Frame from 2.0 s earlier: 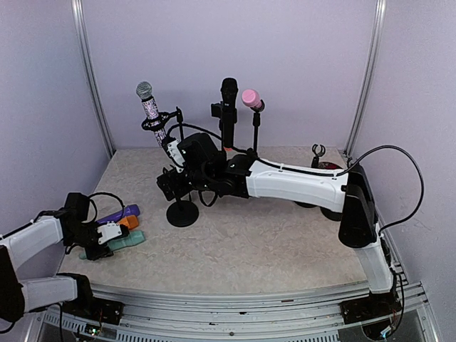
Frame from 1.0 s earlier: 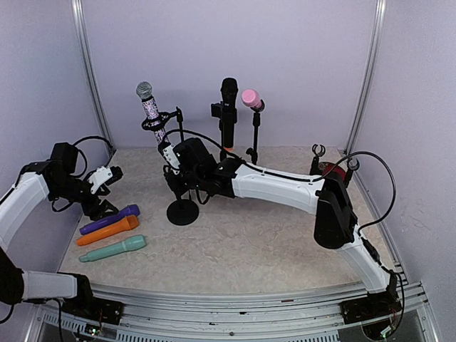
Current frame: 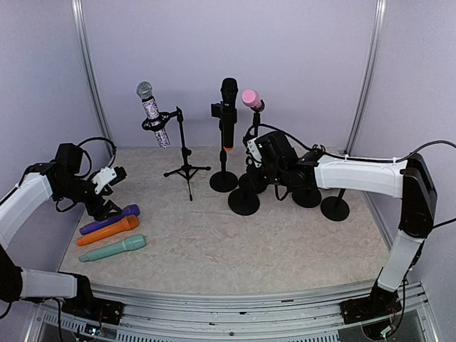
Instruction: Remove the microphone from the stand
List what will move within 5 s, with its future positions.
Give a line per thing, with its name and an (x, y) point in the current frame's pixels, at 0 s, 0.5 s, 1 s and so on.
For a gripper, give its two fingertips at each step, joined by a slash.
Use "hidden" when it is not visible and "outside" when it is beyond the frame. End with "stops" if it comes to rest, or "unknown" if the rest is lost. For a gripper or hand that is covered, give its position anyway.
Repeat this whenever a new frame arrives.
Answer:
short black microphone stand: (247, 189) (284, 194) stops
tall adjustable black microphone stand: (254, 160) (254, 160) (254, 160) (254, 160) (254, 160) (247, 171) (219, 187) (177, 196) (171, 197) stops
robot's left gripper: (112, 193)/(121, 212) (113, 194)/(122, 212) (112, 192)/(123, 214) (112, 192)/(124, 214) (112, 187)/(124, 209) (116, 181)/(128, 202) (129, 175)/(140, 192) (150, 158)/(159, 169) (158, 156)/(163, 161) (165, 159)/(167, 162) (169, 158)/(171, 161)
robot's right gripper: (251, 172)/(259, 168) (286, 174)/(294, 170) (274, 159)/(301, 149) (248, 116)/(278, 100) (243, 96)/(258, 88) (237, 101)/(250, 93) (208, 115)/(222, 105) (149, 126)/(163, 114) (143, 131)/(157, 118) (142, 134)/(156, 121) (153, 142)/(167, 129)

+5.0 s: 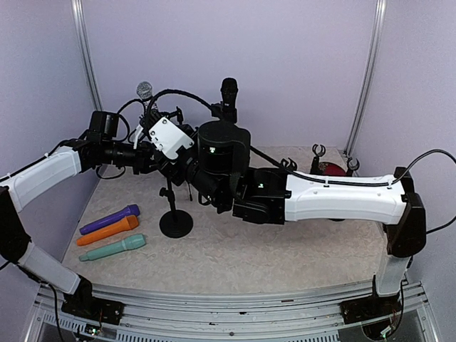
pink microphone: hidden (161, 123) (190, 116) (187, 160) (146, 183) (131, 192) (113, 196) (104, 200) (101, 204) stops
robot's left gripper: (169, 158)/(171, 161) (169, 151)/(171, 154) (174, 155)/(179, 162) (140, 156)/(147, 175) (144, 186)/(142, 209) (136, 197)/(136, 206) (106, 193)/(110, 199) (97, 204)/(103, 212) (96, 200)/(104, 210) (102, 189)/(109, 199) (129, 183)/(135, 195)
robot's right gripper: (154, 143)/(167, 130) (147, 148)/(165, 129) (174, 115)/(197, 100) (185, 160)/(199, 150) (138, 181)/(149, 173) (130, 188)/(155, 170) (158, 154)/(191, 138) (165, 155)/(201, 142) (147, 153)/(182, 139) (152, 162)/(178, 149) (166, 158)/(167, 157)

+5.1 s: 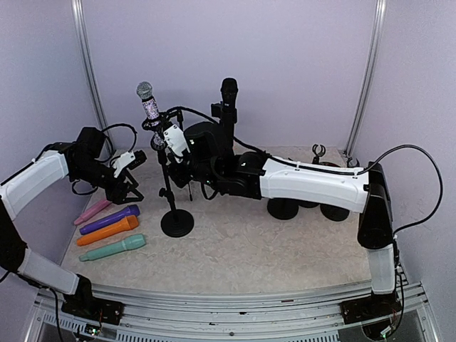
tall adjustable black microphone stand: (171, 195) (173, 195) (171, 197) (170, 197) (169, 198) (175, 196) (195, 189) (199, 200) (204, 206) stops
robot's left gripper: (137, 186)/(142, 198) (157, 184)/(161, 194) (169, 185)/(172, 189) (153, 175)/(164, 185) (111, 167)/(126, 178) (105, 171)/(120, 182) (108, 174)/(121, 187) stops
robot's right gripper: (171, 156)/(171, 156) (183, 197)/(206, 183) (178, 220)/(200, 206) (165, 184)/(196, 169) (145, 152)/(178, 138) (152, 151)/(165, 144) (183, 138)/(190, 132) (191, 155)/(193, 146) (199, 166)/(208, 139) (177, 167)/(210, 144) (193, 155)/(214, 143)

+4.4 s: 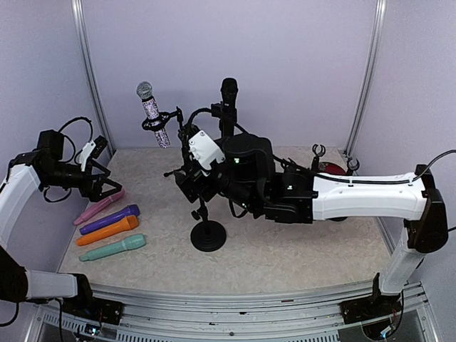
robot's right gripper: (176, 172)/(207, 146) (193, 158)/(216, 144) (187, 155)/(204, 141) (188, 160)/(195, 144) (186, 162)/(199, 132) (223, 143)/(244, 124) (222, 223)/(237, 225) (208, 230)/(215, 237) (207, 225)/(210, 229) (210, 225)/(211, 226) (213, 223)/(215, 223)

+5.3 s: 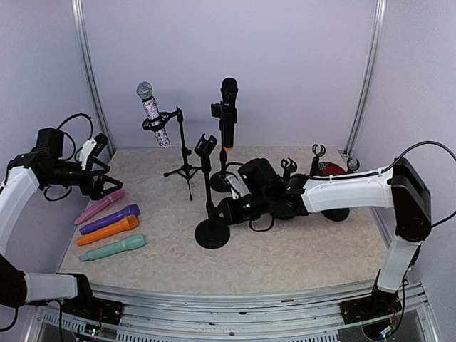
tall adjustable black microphone stand: (209, 202) (211, 197) (213, 196) (214, 195) (214, 196) (213, 197) (216, 197) (219, 199) (222, 202) (225, 204) (225, 205)
robot's left gripper: (110, 169)/(121, 185) (112, 170)/(123, 186) (112, 171)/(123, 186) (113, 172)/(124, 187) (114, 173)/(124, 189) (114, 174)/(125, 190) (117, 179)/(126, 193) (122, 193)/(128, 204) (123, 187)/(130, 197) (125, 183)/(132, 193) (126, 183)/(133, 193)
robot's right gripper: (213, 217)/(215, 217) (222, 211)/(224, 210) (228, 213)/(243, 211) (219, 201)/(227, 206) (216, 198)/(219, 201) (219, 202)/(220, 203) (219, 203)/(220, 203) (225, 207)/(227, 205) (229, 210)/(230, 208) (229, 208)/(230, 205) (220, 198)/(238, 172)

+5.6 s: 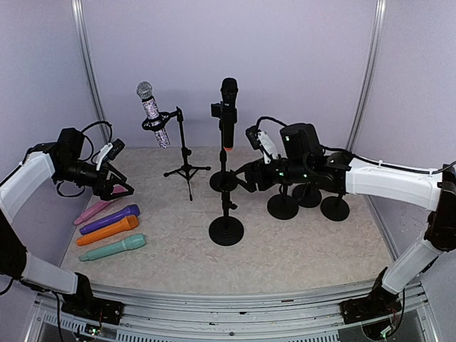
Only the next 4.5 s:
tall adjustable black microphone stand: (226, 206) (226, 206) (226, 206) (226, 206) (224, 206) (224, 205) (222, 202) (226, 199) (229, 198) (230, 197)
robot's right gripper: (232, 176)/(248, 170) (229, 206)/(241, 208) (228, 204)/(232, 207) (229, 205)/(231, 206) (229, 207)/(231, 206) (227, 200)/(250, 186) (213, 177)/(229, 167) (222, 175)/(233, 168) (227, 173)/(254, 155) (218, 191)/(236, 177)

